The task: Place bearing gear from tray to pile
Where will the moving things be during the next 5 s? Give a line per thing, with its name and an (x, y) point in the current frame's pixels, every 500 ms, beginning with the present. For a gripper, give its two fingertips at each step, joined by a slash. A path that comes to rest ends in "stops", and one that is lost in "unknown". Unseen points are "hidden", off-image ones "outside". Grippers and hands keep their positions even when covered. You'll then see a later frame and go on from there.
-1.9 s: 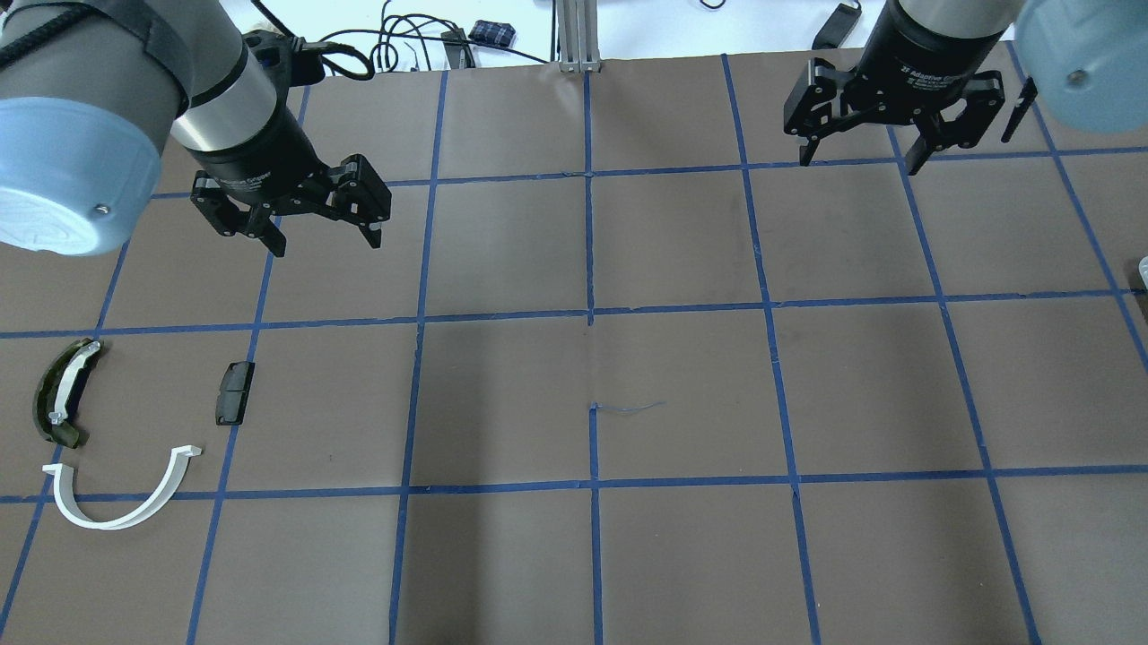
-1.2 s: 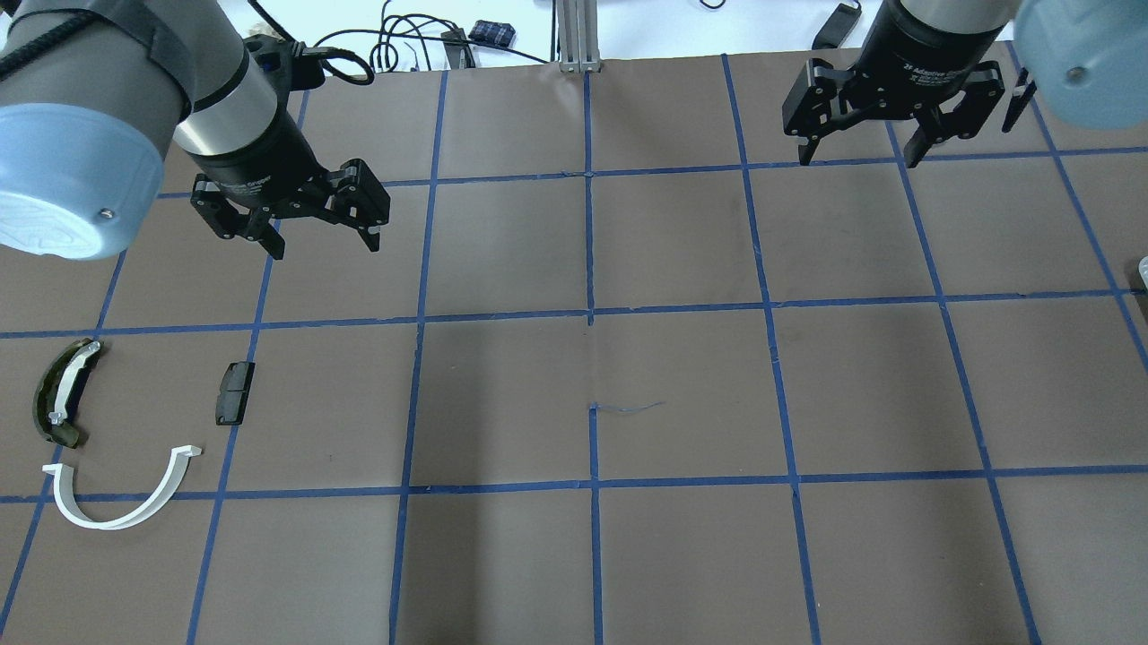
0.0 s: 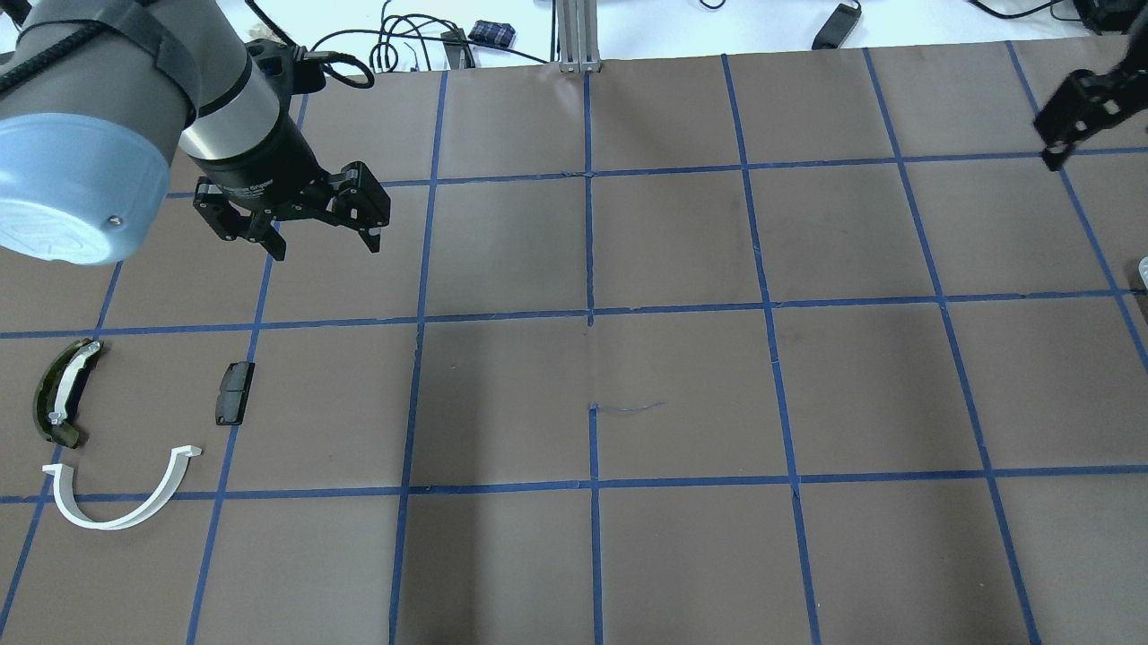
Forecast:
small black bearing gear: hidden hidden hidden hidden hidden hidden hidden hidden hidden (1062, 217) (921, 241)
robot's right gripper: (1055, 161)/outside outside outside outside outside outside outside outside outside (1126, 215)/(1146, 213) (895, 219)/(919, 222)

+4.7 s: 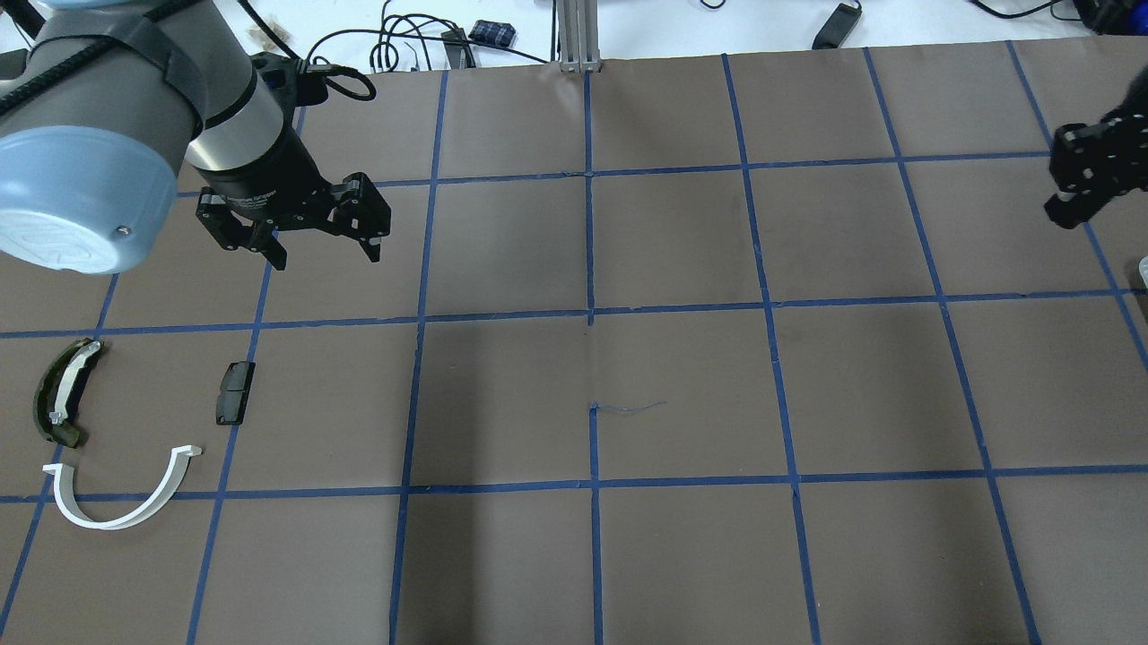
small black bearing gear: (1062, 217) (844, 254) (638, 292) (594, 331) (583, 346) stops
robot's left gripper: (289, 263)/(374, 255) (290, 263)/(375, 255) (291, 267)/(372, 258) (301, 271)/(378, 260) (358, 257)/(432, 250) (437, 280)/(510, 270) (519, 312)/(587, 300) (564, 343)/(626, 335) (568, 337)/(619, 335) (563, 346)/(610, 345) (583, 350)/(594, 349)
robot's right gripper: (1055, 213)/(1078, 214) (803, 233)/(826, 236) (627, 289)/(645, 292) (591, 324)/(611, 326) (576, 295)/(641, 302) (664, 253)/(742, 259) (835, 224)/(920, 213) (1070, 228)/outside outside outside outside

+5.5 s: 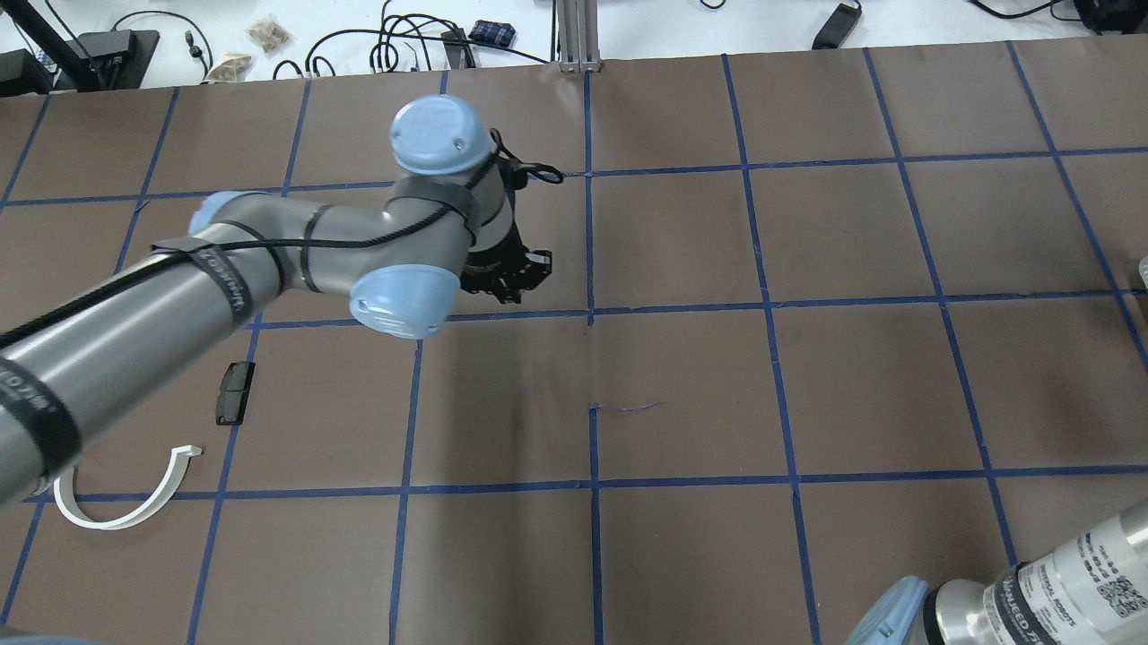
small black bearing gear: (509, 297) (319, 257) (225, 292) (161, 332) (156, 357) (165, 360) stops
small black bearing gear: hidden hidden hidden hidden hidden hidden hidden (1005, 215) (830, 228) (730, 265) (630, 302)
robot's left gripper: (506, 299)/(517, 298) (317, 254)/(329, 255) (175, 290)/(186, 290) (161, 331)/(172, 331) (153, 361)/(163, 361) (143, 366)/(174, 365) (173, 317)/(229, 319) (230, 260)/(288, 266) (296, 249)/(354, 251) (324, 256)/(381, 257) (338, 279)/(394, 276)
robot's right gripper: outside outside outside outside outside outside outside (1018, 209)/(1032, 197) (787, 232)/(806, 226) (629, 267)/(647, 263) (583, 293)/(600, 291)

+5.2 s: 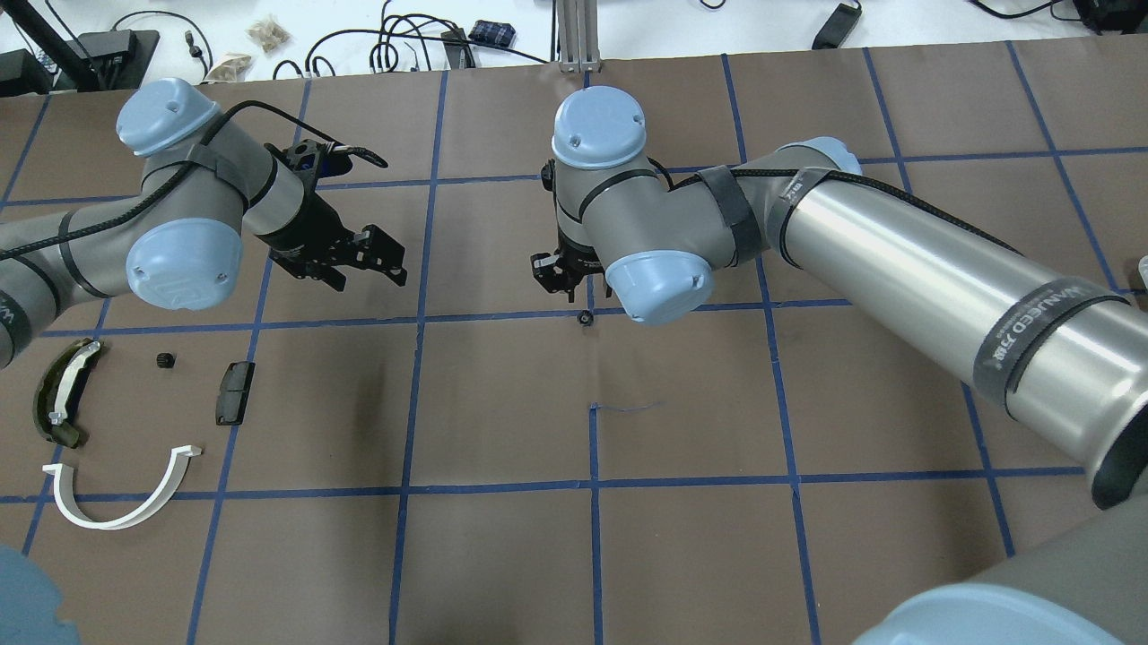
small black bearing gear: (585, 319) (586, 322) (587, 322) (587, 322) (587, 322) (587, 322) (587, 322) (587, 322) (582, 324) (534, 310) (404, 308)
robot's left gripper: (348, 285)/(404, 280) (407, 299)/(466, 290) (484, 321)/(547, 308) (541, 344)/(593, 308) (573, 357)/(614, 312) (571, 358)/(611, 312) (566, 354)/(602, 312) (576, 345)/(599, 317) (581, 331)/(590, 320) (543, 312)/(551, 305) (399, 286)/(410, 284)
robot's right gripper: (579, 295)/(602, 291) (583, 260)/(652, 249) (690, 211)/(771, 207) (738, 187)/(833, 187) (760, 168)/(862, 172) (758, 167)/(859, 176) (759, 161)/(859, 166) (759, 157)/(857, 155) stops

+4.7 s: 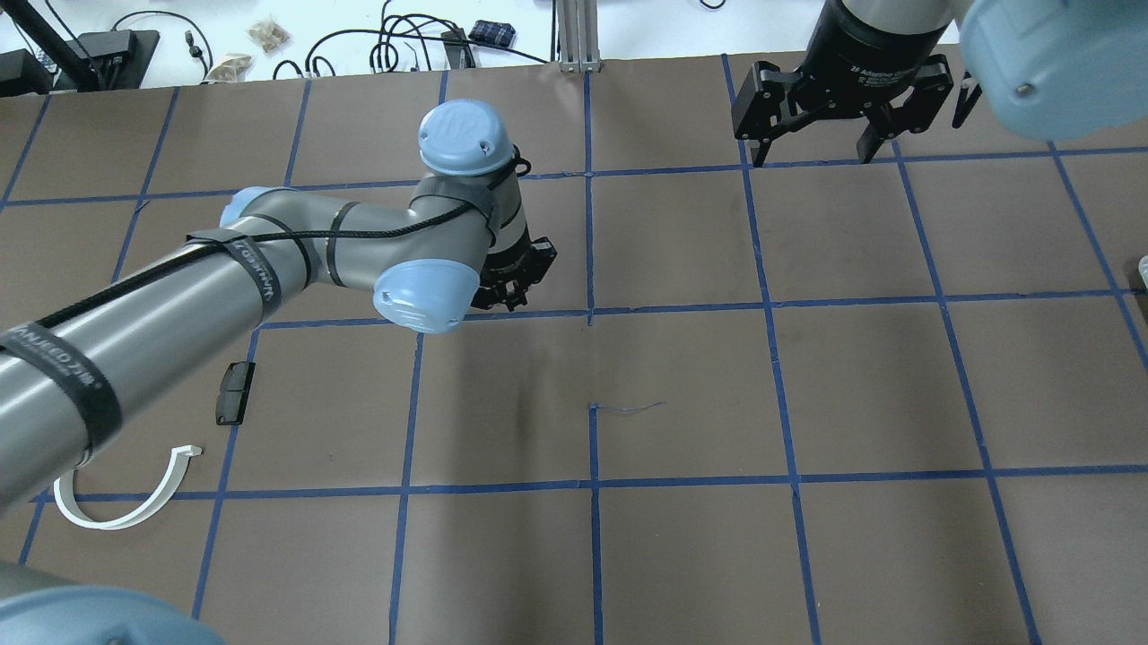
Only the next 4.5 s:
small black bearing gear: (513, 303) (343, 311) (245, 329) (213, 343) (201, 348) (189, 354) stops
robot's left gripper: (508, 305)/(518, 300) (331, 291)/(343, 291) (240, 335)/(251, 337) (204, 343)/(214, 344) (185, 355)/(196, 357) (168, 348)/(201, 352) (143, 286)/(207, 293) (209, 202)/(286, 202) (267, 170)/(354, 162) (283, 177)/(371, 163)

